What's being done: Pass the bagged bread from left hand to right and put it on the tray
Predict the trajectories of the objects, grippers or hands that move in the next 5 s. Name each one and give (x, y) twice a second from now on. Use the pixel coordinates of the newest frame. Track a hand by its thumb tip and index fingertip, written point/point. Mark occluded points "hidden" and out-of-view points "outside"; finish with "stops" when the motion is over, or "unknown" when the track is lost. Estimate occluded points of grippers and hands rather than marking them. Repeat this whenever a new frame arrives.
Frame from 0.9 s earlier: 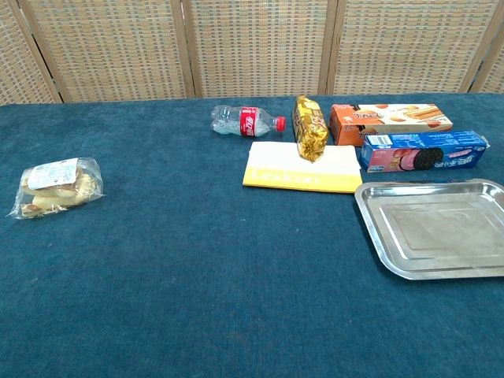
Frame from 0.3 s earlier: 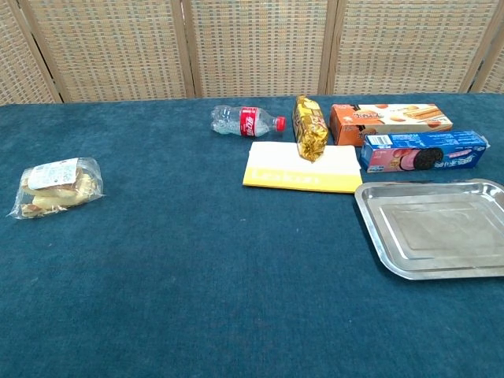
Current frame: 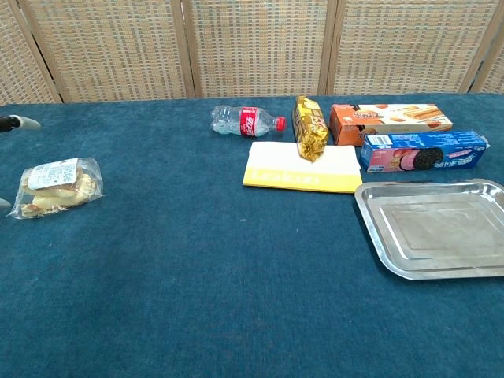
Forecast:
bagged bread: (59, 187) (59, 189) (115, 166) (222, 200) (217, 225) (217, 230) (217, 230) (217, 230) (218, 222) (342, 148) (430, 170)
left robot hand: (9, 206)/(40, 126) (62, 213)/(72, 160) (114, 195)/(132, 129) (210, 229)/(255, 171) (154, 180)/(194, 92) outside outside outside outside outside outside
right robot hand: outside outside outside outside outside (465, 249)/(365, 146) (321, 238)/(251, 158) (230, 254)/(182, 185) (218, 240)/(183, 189) (345, 164)/(300, 127) (440, 184)/(386, 154)

